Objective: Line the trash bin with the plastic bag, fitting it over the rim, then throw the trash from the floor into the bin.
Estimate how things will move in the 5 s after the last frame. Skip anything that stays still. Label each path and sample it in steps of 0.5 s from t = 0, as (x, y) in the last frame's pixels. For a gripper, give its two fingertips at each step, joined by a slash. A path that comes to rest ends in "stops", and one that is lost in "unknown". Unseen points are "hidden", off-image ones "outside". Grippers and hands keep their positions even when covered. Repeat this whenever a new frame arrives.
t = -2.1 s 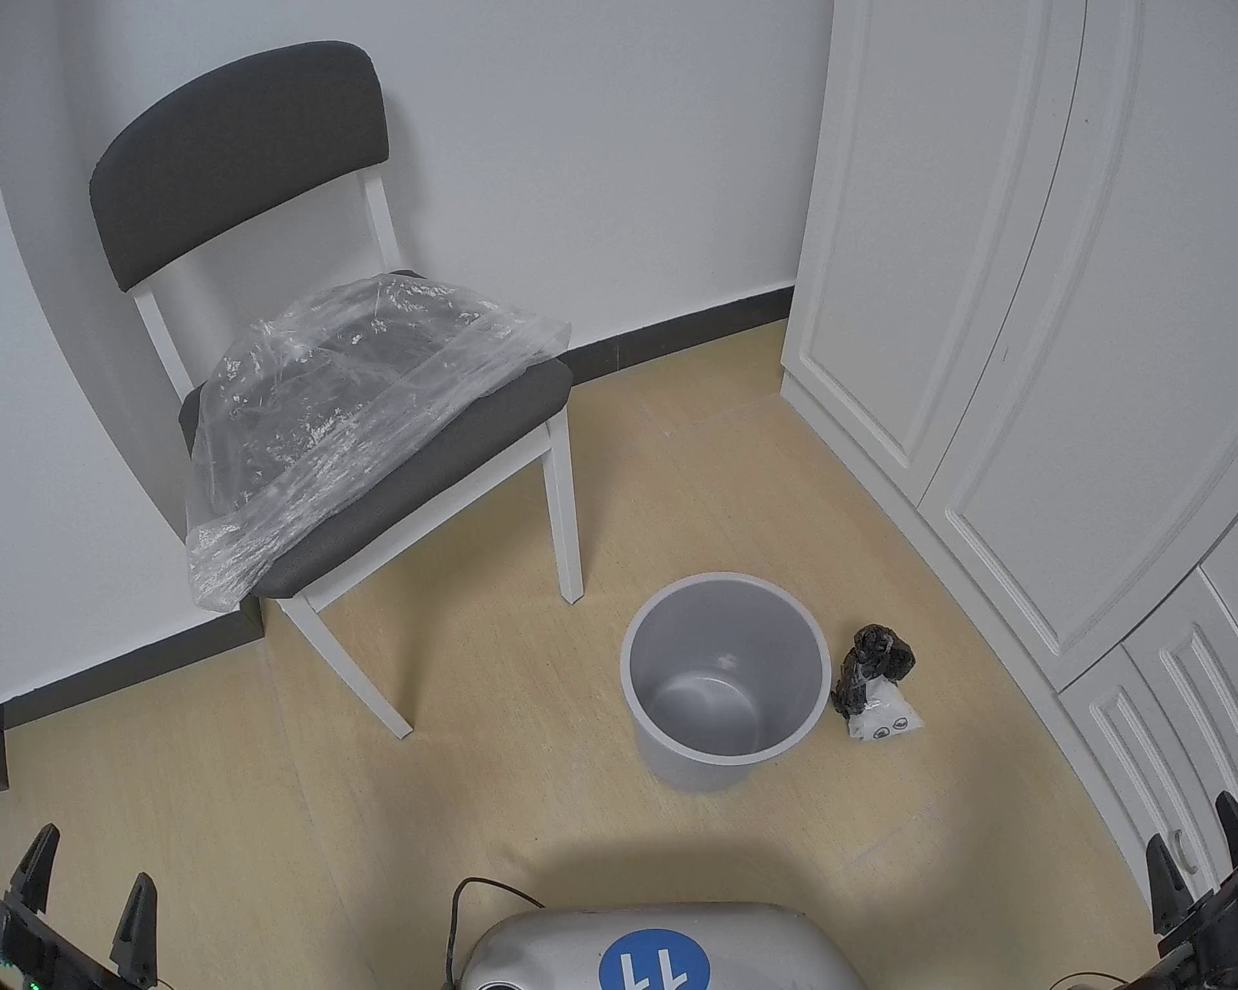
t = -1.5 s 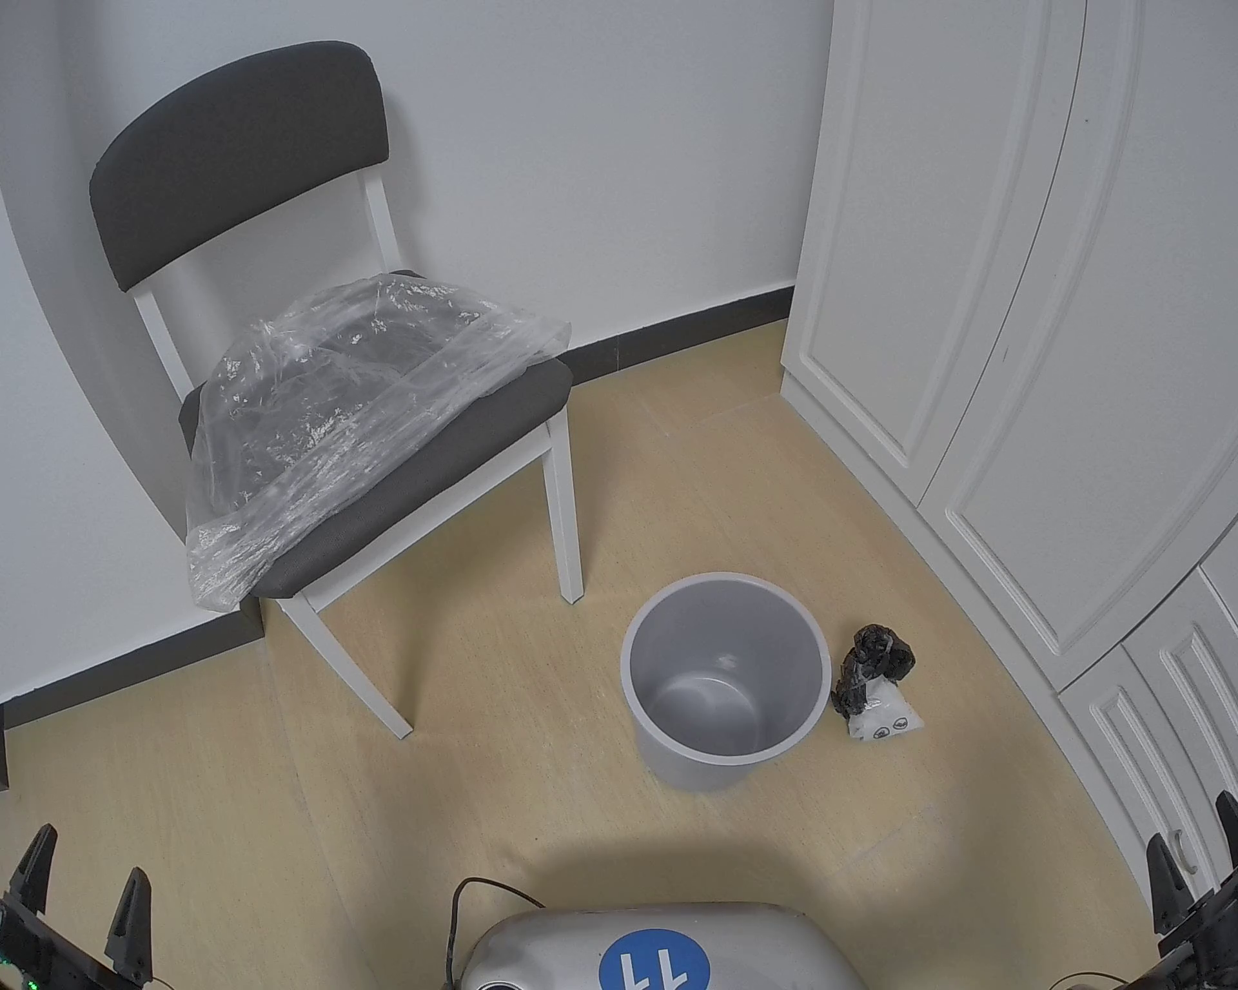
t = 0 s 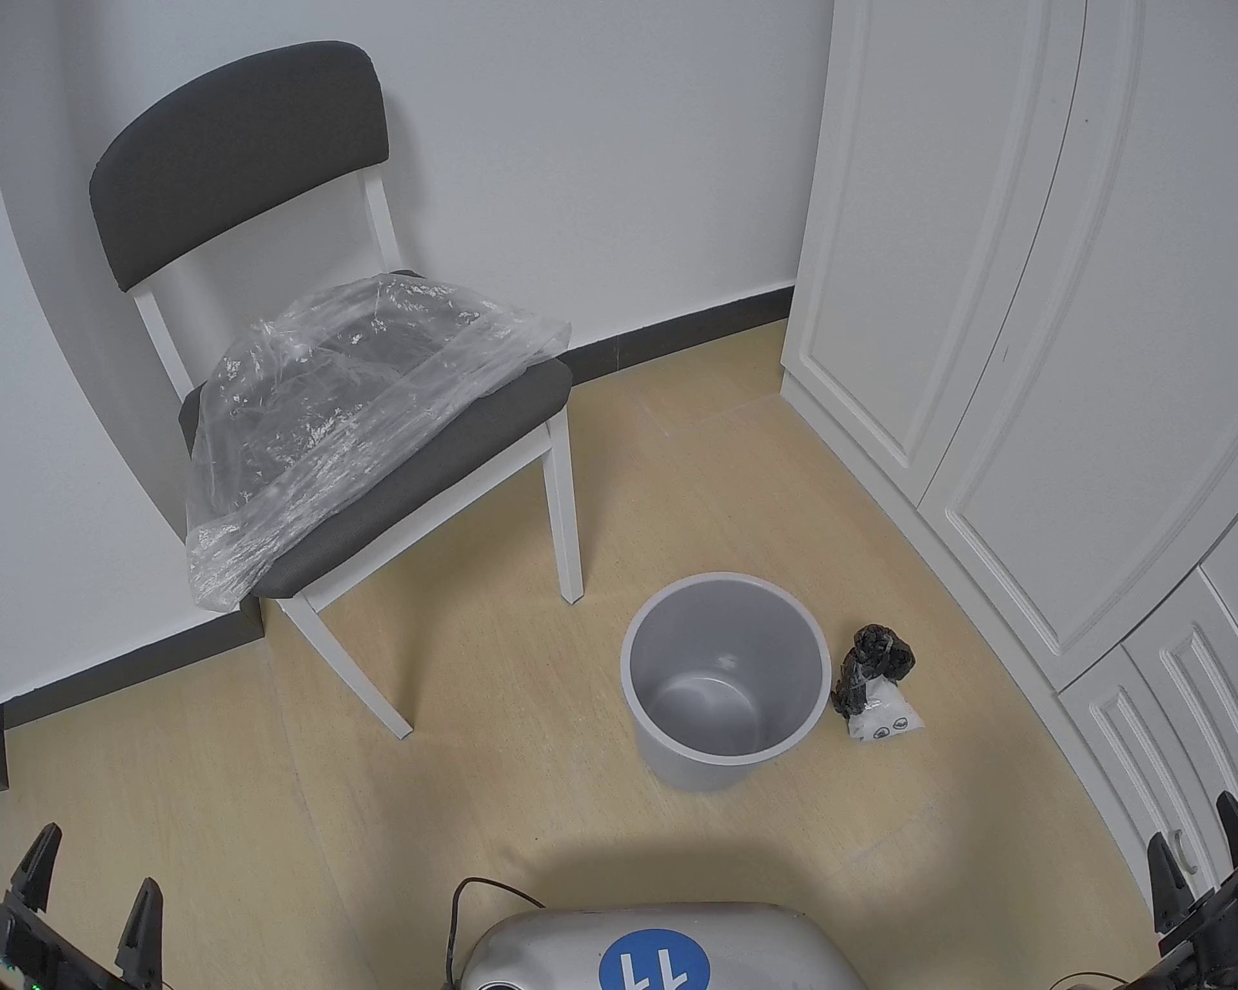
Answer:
robot's left gripper: (57, 829)/(149, 880) (55, 830)/(144, 875) (54, 829)/(143, 875) (26, 796)/(101, 842) (14, 734)/(90, 802) (58, 673)/(159, 746) (70, 663)/(170, 732) (74, 627)/(171, 690) (91, 592)/(184, 677) (113, 568)/(200, 653) (143, 546)/(225, 620)
robot's right gripper: (1158, 837)/(1221, 797) (1157, 838)/(1221, 797) (1159, 836)/(1224, 793) (1217, 794)/outside outside outside outside outside (1222, 498)/outside (1217, 438)/outside (1223, 425)/outside

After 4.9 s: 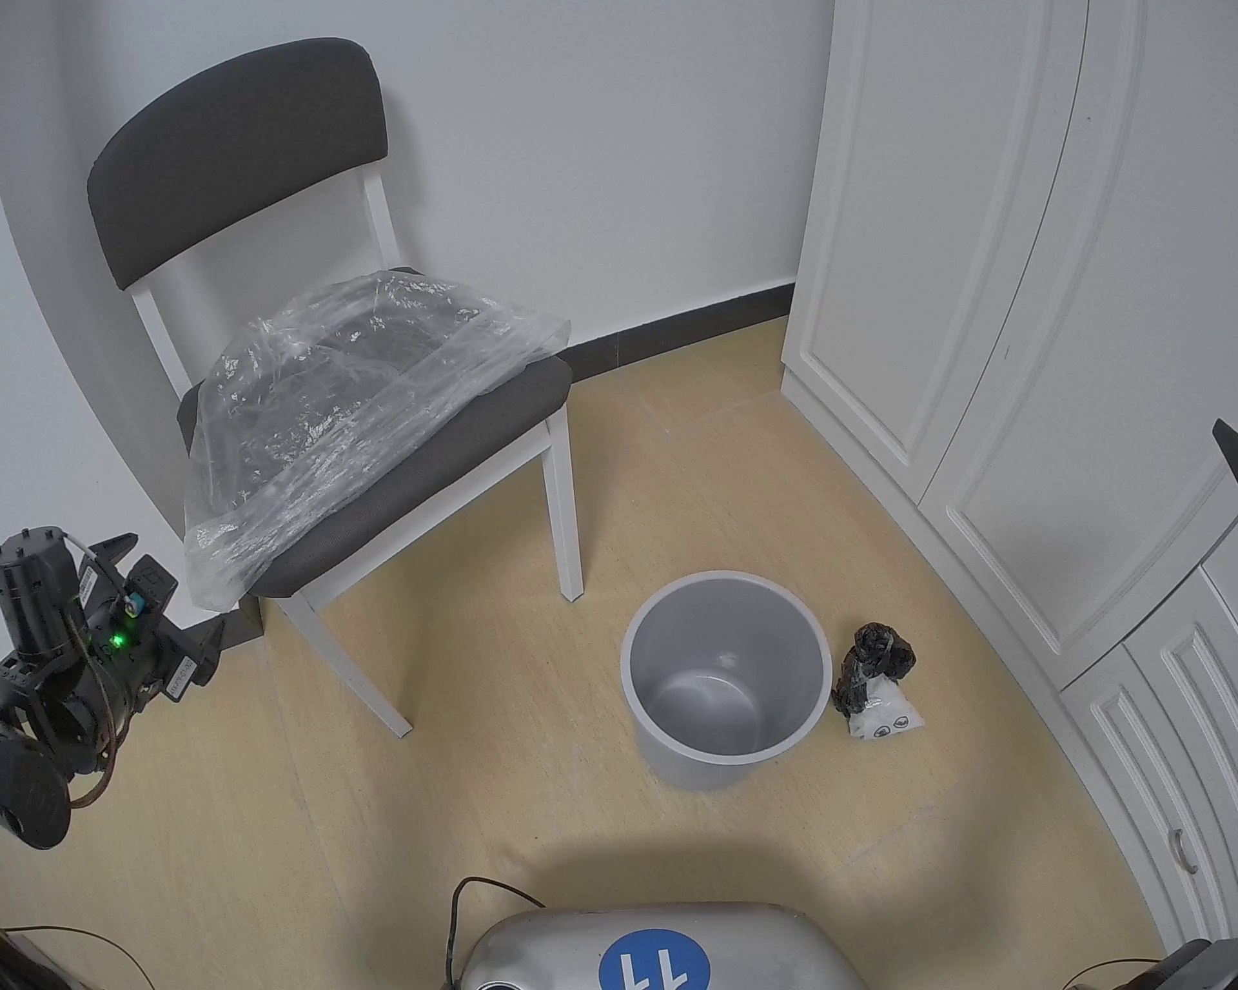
clear plastic bag: (342, 408) (342, 408) (344, 402) (344, 397) (343, 391) (342, 387) (342, 387) (342, 387) (351, 382) (362, 375) (363, 375)
robot's left gripper: (134, 543)/(217, 617) (155, 535)/(235, 605) (153, 485)/(234, 543) (101, 429)/(185, 458) (115, 485)/(199, 519) (116, 510)/(198, 544) (101, 550)/(180, 584) (116, 524)/(194, 549) (112, 454)/(192, 464) (136, 461)/(217, 468) (144, 483)/(224, 491)
robot's right gripper: (1220, 426)/outside (1226, 428)/outside (1226, 438)/outside (1230, 440)/outside (1229, 445)/outside (1228, 448)/outside (1222, 461)/outside stops

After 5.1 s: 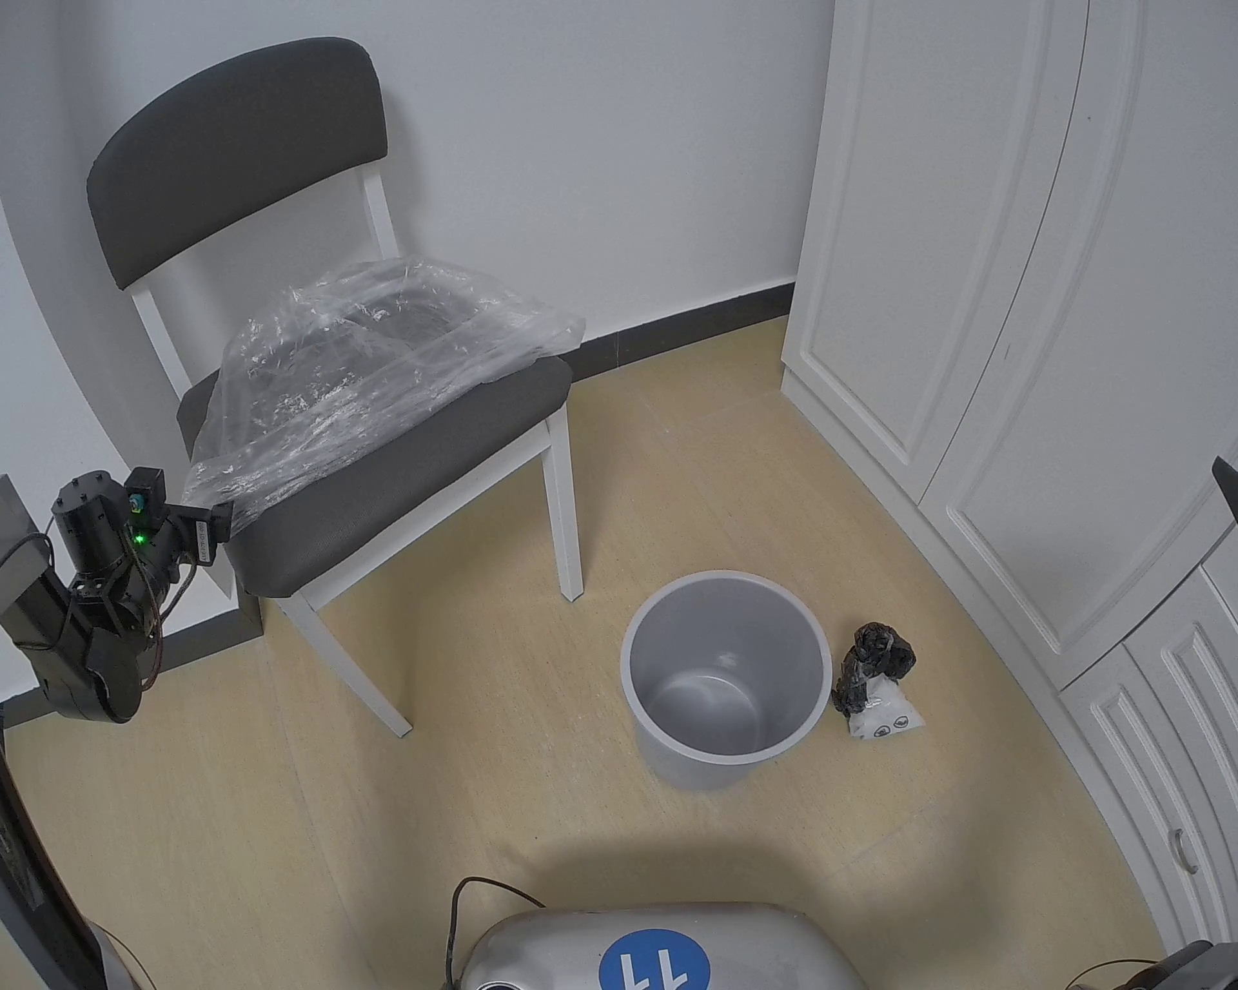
clear plastic bag: (364, 375) (364, 377) (367, 390) (368, 400) (369, 406) (402, 408) (429, 427) (454, 497) (474, 562) (475, 609) (475, 655)
robot's left gripper: (145, 482)/(225, 490) (190, 473)/(195, 474) (197, 469)/(202, 469) (214, 455)/(219, 456) (206, 405)/(212, 405) (263, 355)/(269, 355) (290, 340)/(296, 339) (313, 329)/(320, 329) (350, 342)/(357, 341) (340, 390)/(347, 392) (311, 389)/(316, 391)
robot's right gripper: (1219, 464)/outside (1217, 464)/outside (1208, 448)/outside (1163, 455)/(1217, 475) (1074, 530)/(1138, 541) (1028, 578)/(1098, 581) (982, 655)/(1060, 638) (963, 692)/(1044, 664) (928, 744)/(1013, 707) (923, 749)/(1009, 712) (917, 775)/(1003, 730)

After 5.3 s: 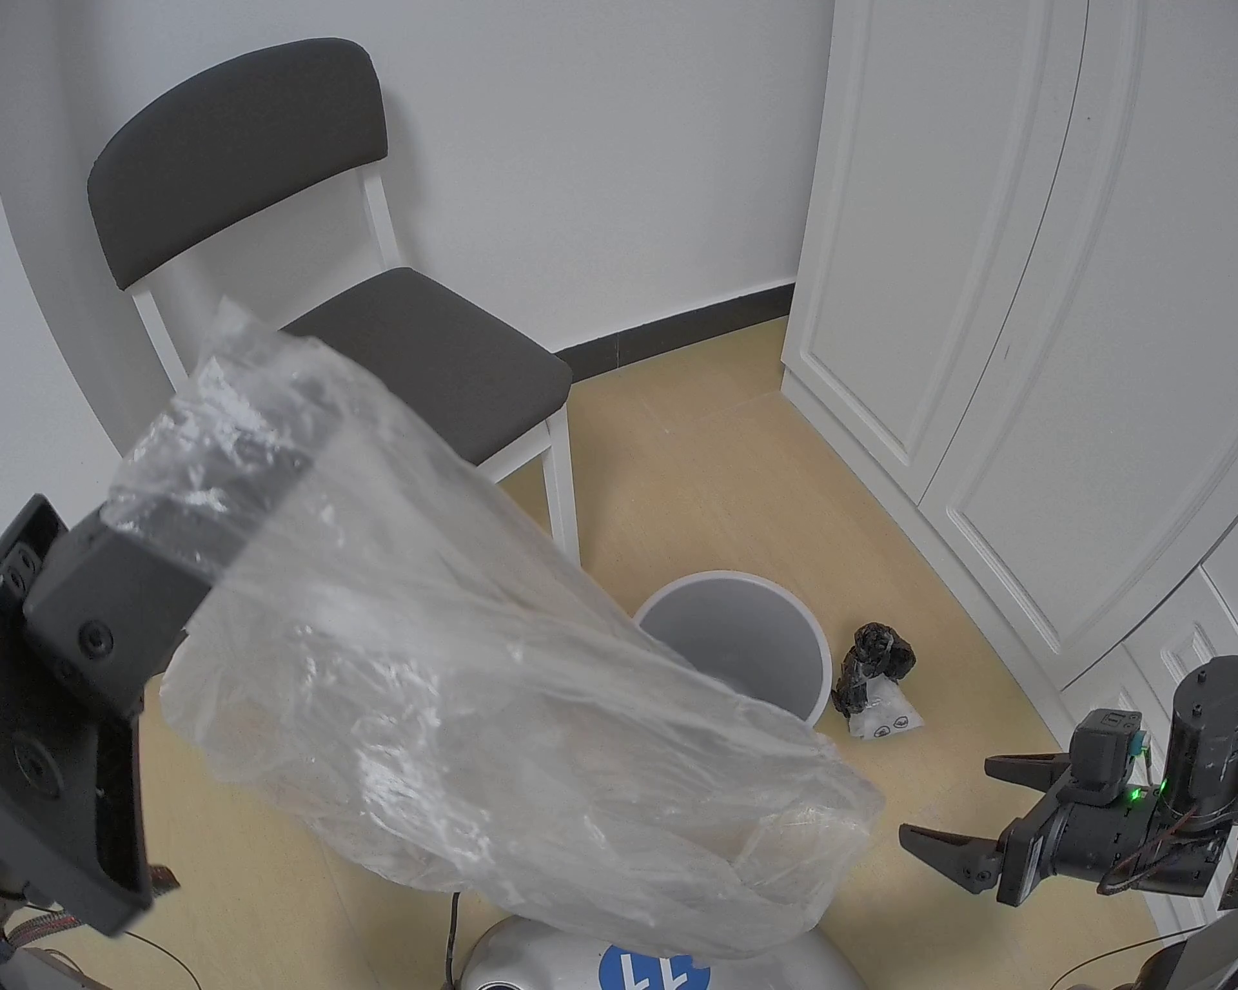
clear plastic bag: (476, 683) (475, 685) (470, 679) (451, 659) (424, 641) (393, 623) (360, 601) (358, 597) (358, 615) (357, 629) (353, 632)
robot's left gripper: (317, 401)/(322, 404) (320, 398)/(325, 401) (316, 409)/(321, 412) (306, 400)/(310, 403) (249, 358)/(251, 359) (189, 326)/(188, 326) (130, 314)/(126, 314) (132, 323)/(128, 323) (147, 336)/(144, 337) (159, 342)/(157, 343) (169, 349)/(167, 351)
robot's right gripper: (906, 829)/(988, 765) (869, 800)/(949, 727) (810, 797)/(899, 733) (790, 699)/(887, 668) (789, 740)/(886, 706) (793, 751)/(890, 714) (805, 744)/(902, 708) (816, 740)/(912, 700) (803, 703)/(901, 666) (776, 742)/(873, 705) (777, 774)/(874, 733)

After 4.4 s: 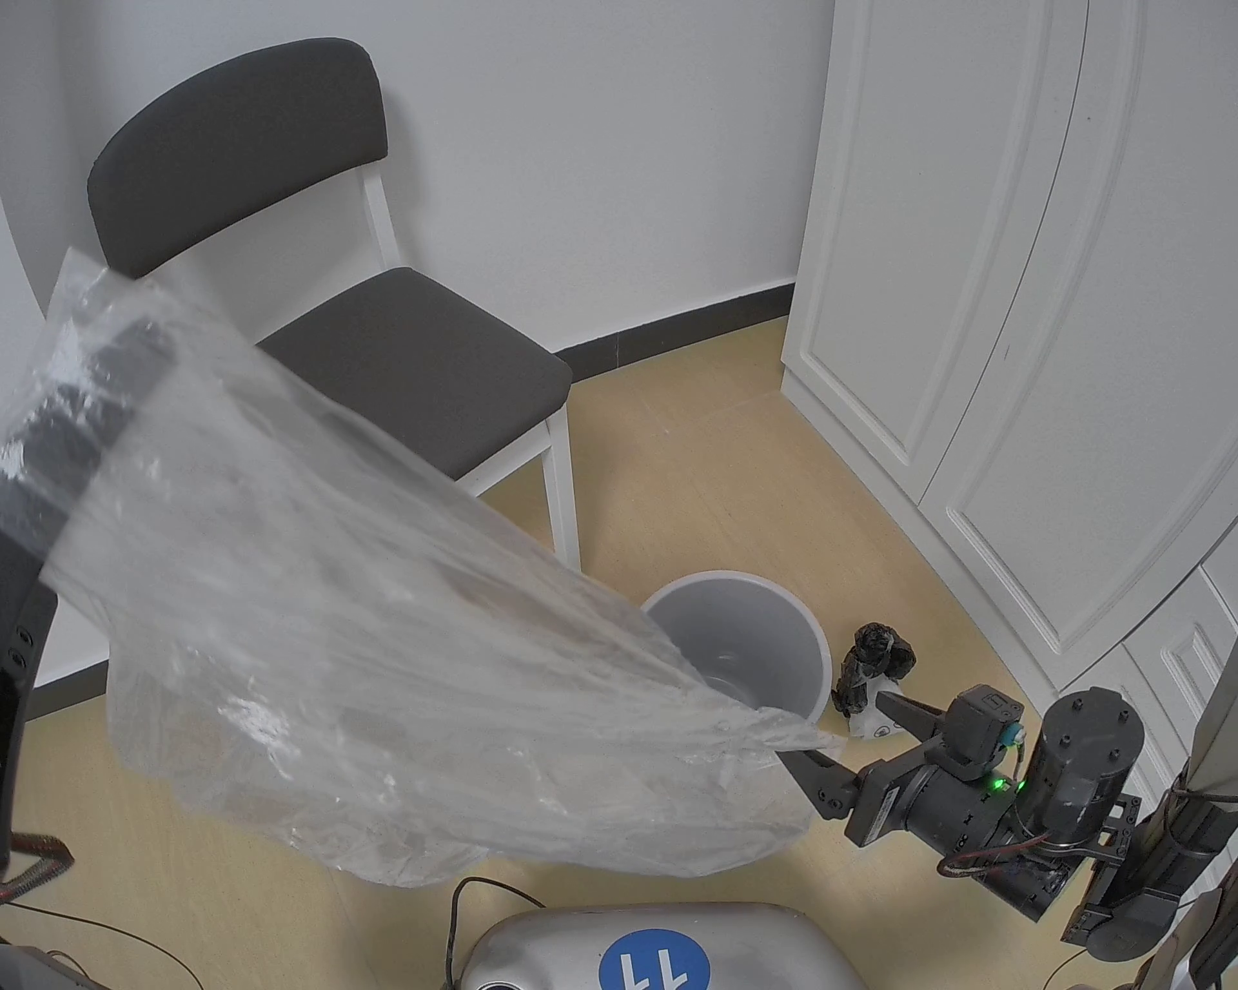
clear plastic bag: (358, 628) (354, 631) (351, 608) (352, 592) (338, 613) (315, 590) (311, 578) (299, 567) (288, 557) (288, 550) (288, 542)
robot's left gripper: (157, 340)/(154, 341) (169, 350)/(167, 351) (160, 342)/(157, 343) (166, 346)/(163, 347) (165, 358)/(161, 360) (132, 270)/(121, 265) (125, 248)/(113, 241) (51, 181)/(37, 172) (49, 180)/(35, 172) (49, 176)/(35, 168) (44, 169)/(30, 161)
robot's right gripper: (782, 734)/(879, 698) (775, 767)/(872, 727) (793, 790)/(888, 743) (783, 763)/(881, 718) (756, 702)/(858, 679) (717, 729)/(819, 706) (699, 760)/(803, 729) (708, 760)/(810, 733) (712, 753)/(814, 729) (720, 752)/(820, 730) (737, 739)/(838, 712)

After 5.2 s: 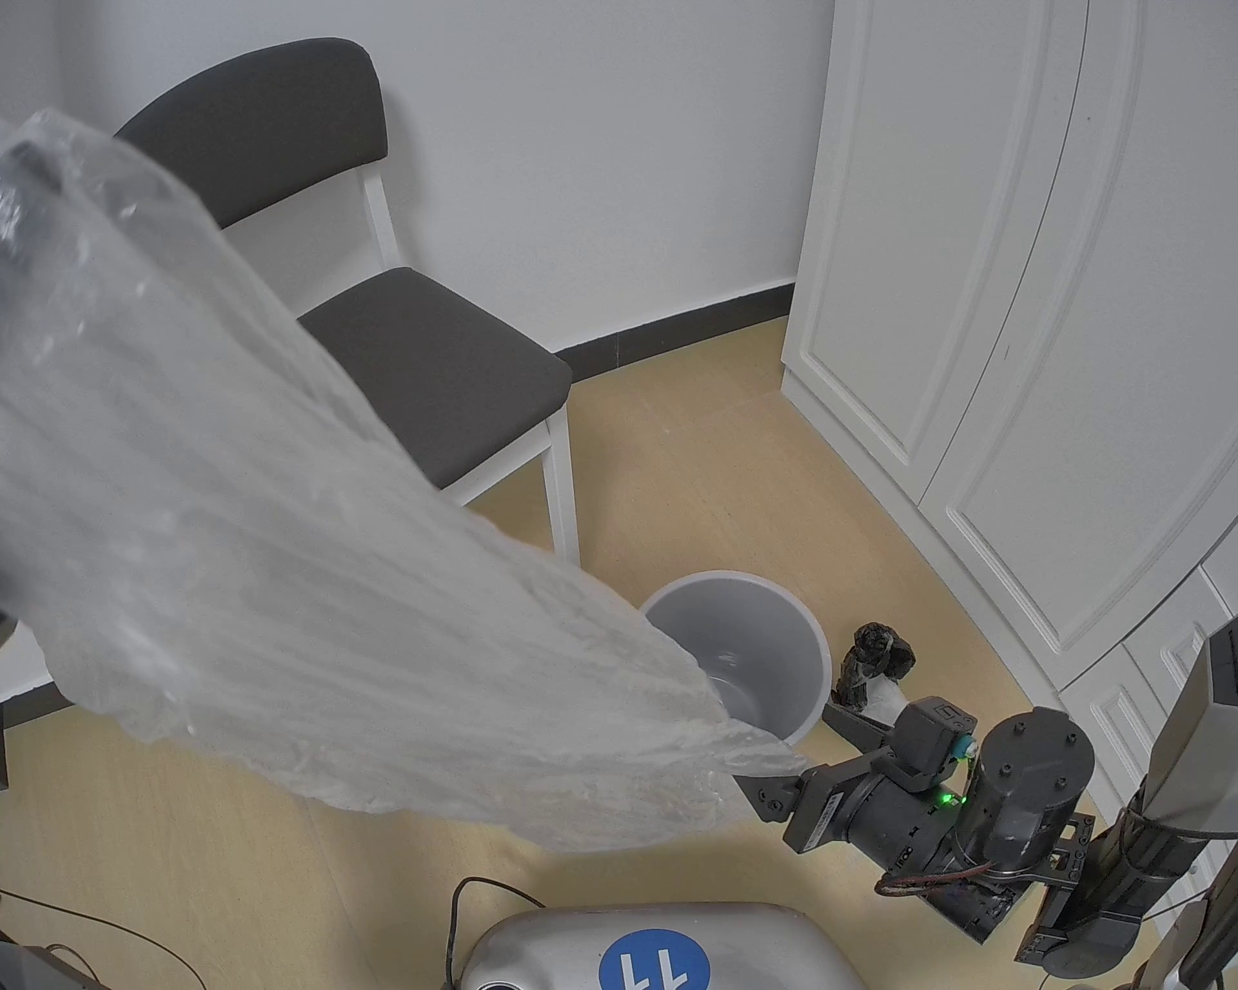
clear plastic bag: (288, 539) (280, 543) (275, 544) (290, 536) (340, 547) (443, 611) (566, 675) (631, 686) (696, 696) (689, 705) (685, 710)
robot's left gripper: (45, 173)/(31, 164) (46, 176)/(32, 168) (47, 175)/(33, 167) (54, 183)/(40, 175) (141, 265)/(128, 258) (239, 385)/(235, 386) (378, 561)/(385, 569) (374, 571)/(383, 577) (393, 595)/(402, 602) (385, 608)/(393, 617) (370, 696)/(376, 710)
robot's right gripper: (724, 734)/(826, 711) (686, 717)/(783, 715) (684, 717)/(780, 719) (691, 717)/(777, 718) (755, 685)/(761, 685) (830, 645)/(836, 643) (911, 604)/(917, 602) (1007, 562)/(1012, 561) (1067, 568)/(1072, 567) (1079, 580)/(1084, 579) (1106, 586)/(1110, 584)

